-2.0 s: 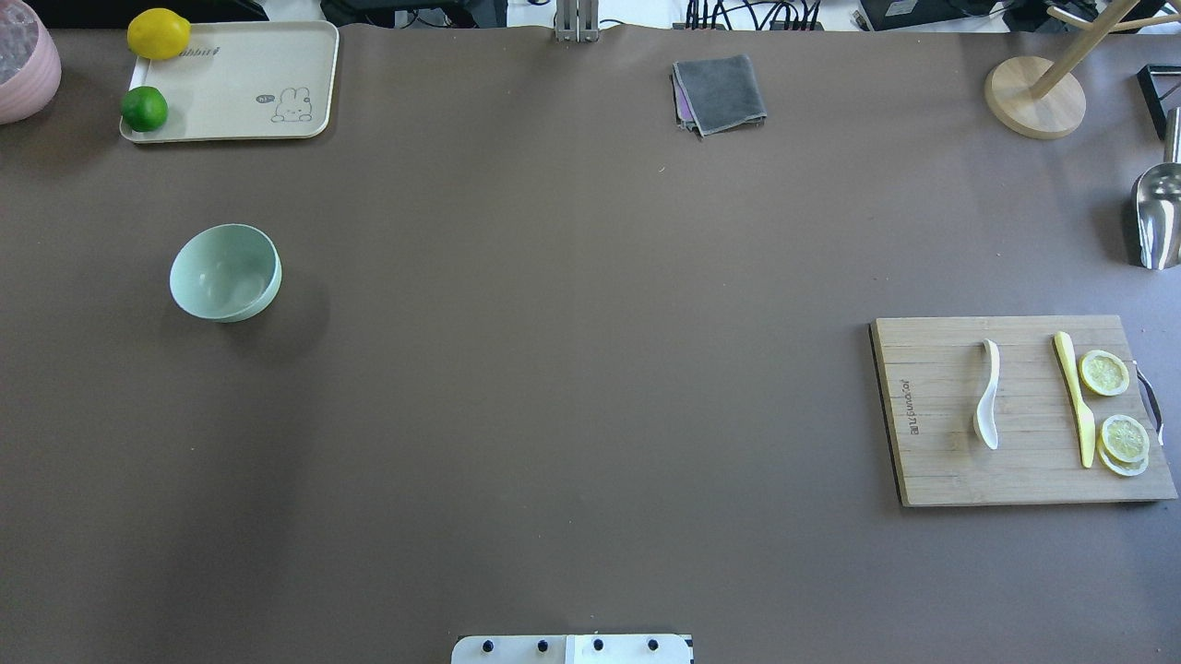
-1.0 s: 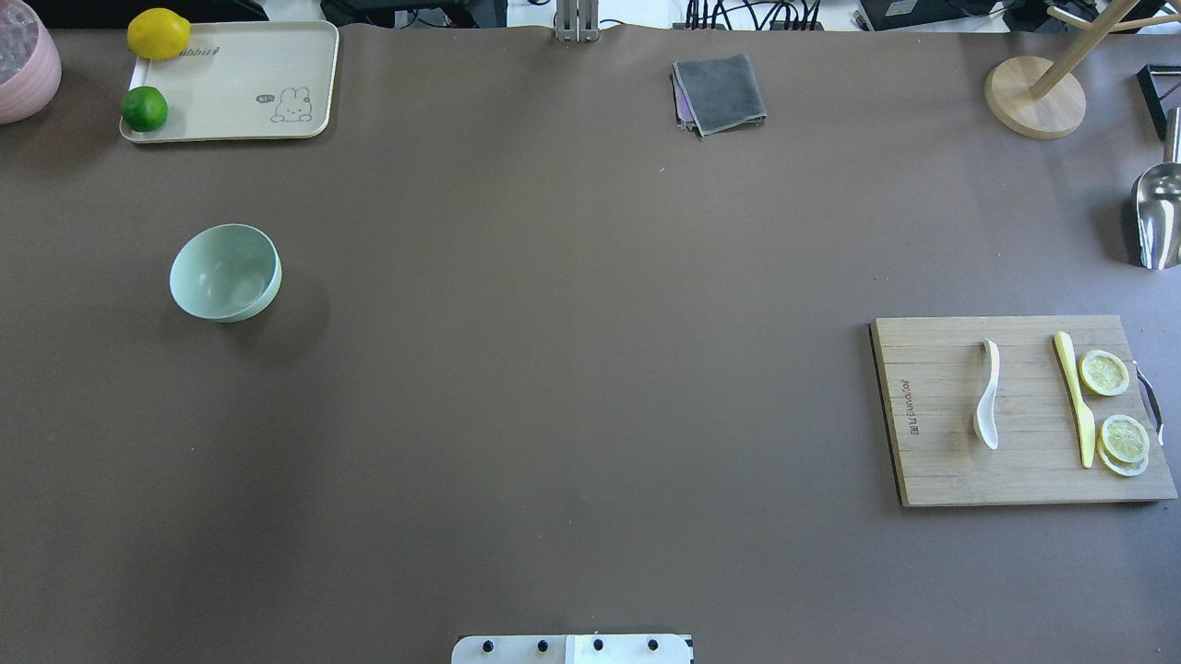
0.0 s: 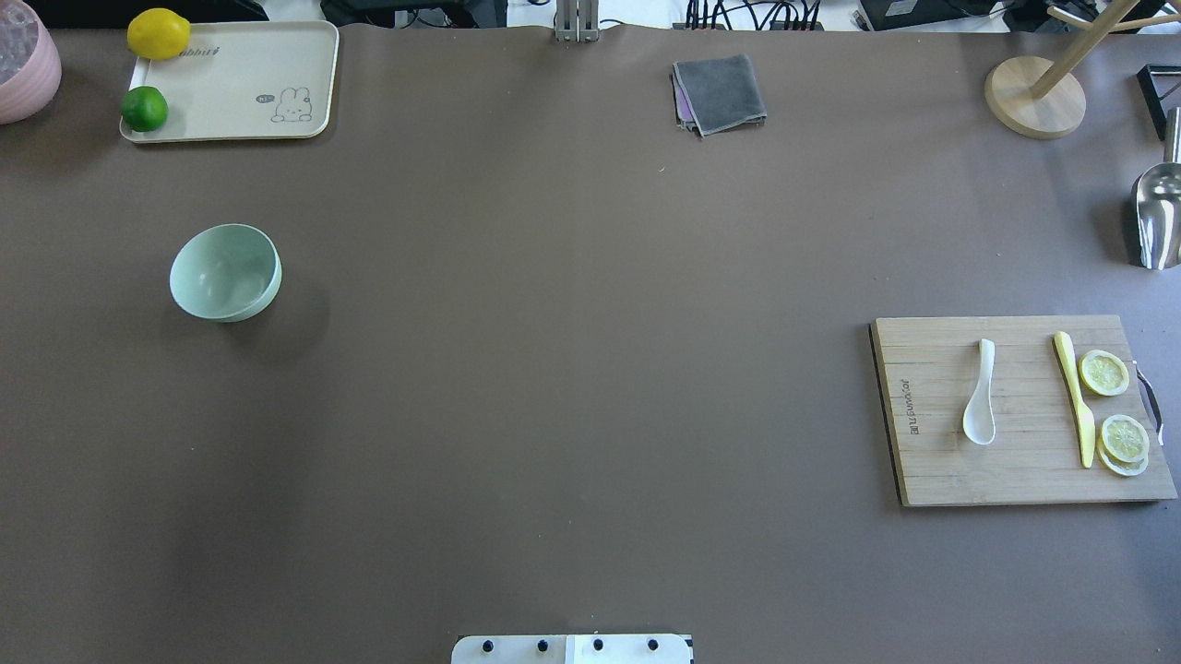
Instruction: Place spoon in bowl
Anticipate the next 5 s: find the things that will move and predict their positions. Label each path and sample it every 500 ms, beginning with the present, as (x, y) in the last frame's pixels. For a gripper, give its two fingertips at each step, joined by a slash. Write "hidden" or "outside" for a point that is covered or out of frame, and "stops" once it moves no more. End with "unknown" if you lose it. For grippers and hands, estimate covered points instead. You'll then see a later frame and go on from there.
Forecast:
mint green bowl: (225, 273) (225, 273) (225, 273) (225, 273) (225, 273) (226, 273) (237, 275) (385, 257) (526, 286) (582, 325) (585, 333)
robot's left gripper: outside outside outside (33, 239)/(85, 252) (140, 236)/(187, 246) (196, 251)/(228, 258) (231, 250)/(233, 250) (346, 241)/(348, 240) (487, 292)/(489, 292) (532, 318)/(542, 317) (451, 280)/(513, 276)
robot's right gripper: outside outside (1038, 249)/(1109, 253) (1009, 251)/(1078, 255) (1019, 269)/(1085, 271) (1020, 271)/(1087, 273) (1020, 270)/(1087, 272) (1019, 271)/(1086, 273) (1018, 272)/(1085, 274) (1012, 275)/(1079, 277) (1006, 281)/(1073, 282)

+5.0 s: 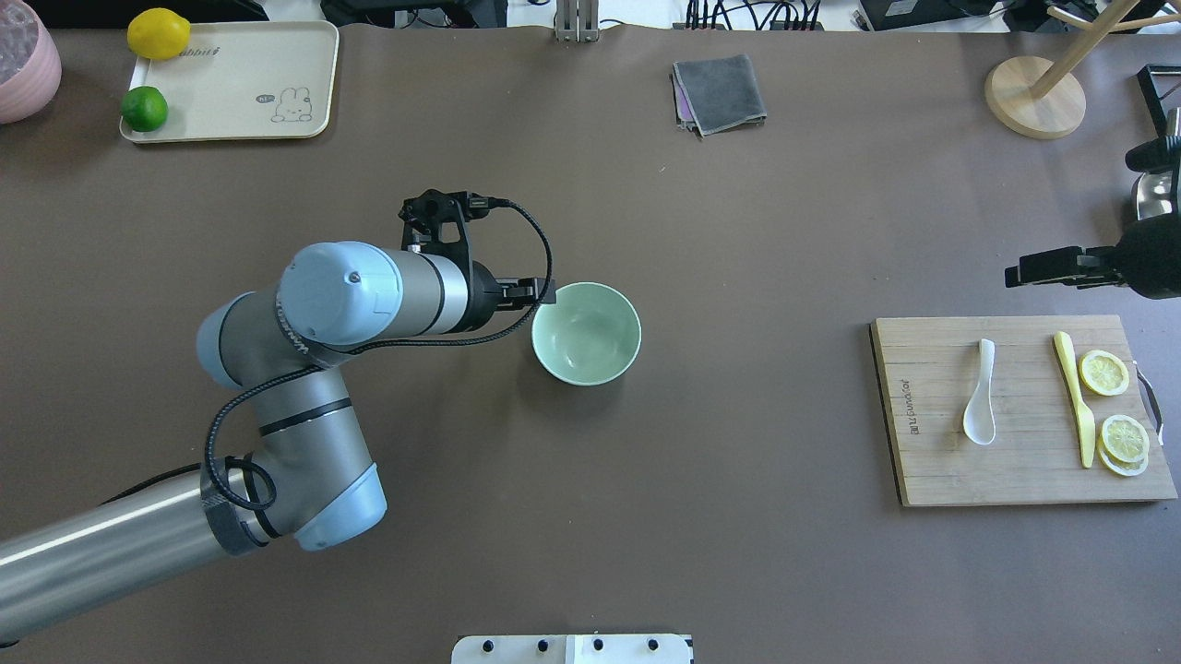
white ceramic spoon: (982, 397) (982, 397) (984, 398) (984, 398) (983, 398) (978, 394) (907, 372) (732, 326) (651, 308) hidden (594, 323)
robot's left gripper: (438, 275)/(500, 272) (193, 211)/(251, 220) (116, 207)/(173, 219) (112, 208)/(169, 221) (113, 210)/(170, 222) stops
robot's right gripper: (1006, 283)/(1072, 284) (1002, 325)/(1070, 335) (988, 362)/(1054, 378) (966, 366)/(1020, 379) (962, 364)/(1005, 374) (970, 365)/(981, 368) (872, 319)/(884, 323) (747, 292)/(758, 299) (639, 261)/(648, 270) (607, 277)/(616, 286) (603, 268)/(651, 304)

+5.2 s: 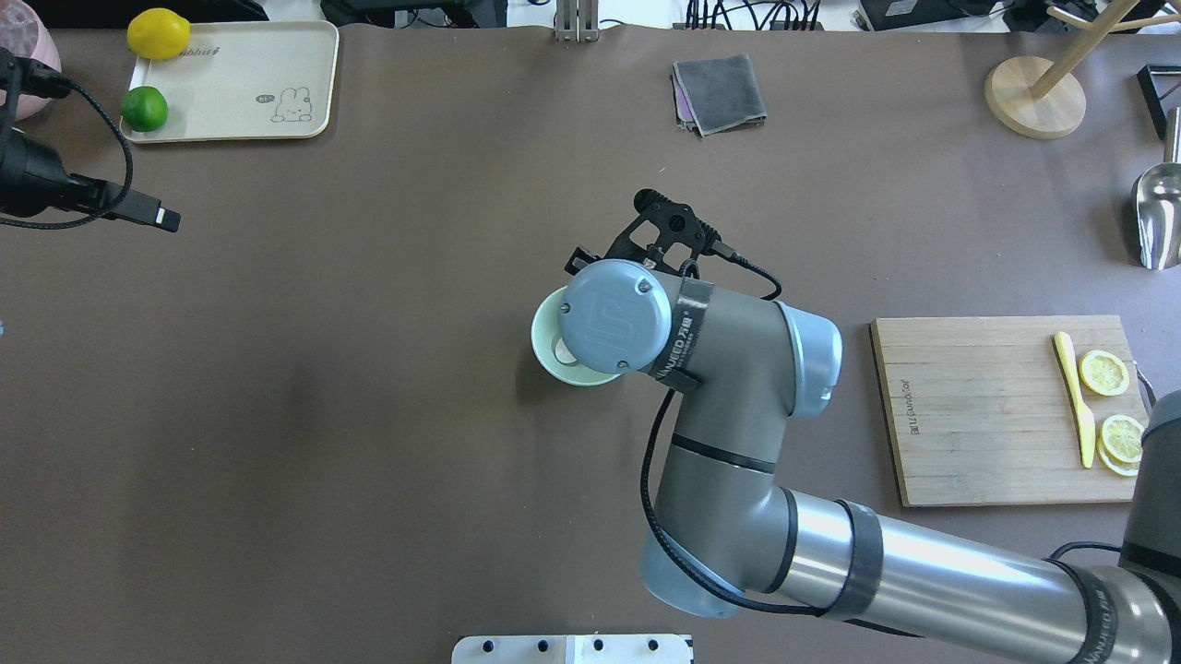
robot's left gripper: (120, 213)/(177, 225) (63, 192)/(121, 211) outside outside outside outside outside outside outside outside outside
robot's right gripper: (613, 272)/(676, 309) (735, 281)/(812, 294) (899, 271)/(982, 264) (1122, 282)/outside outside outside outside outside outside outside outside

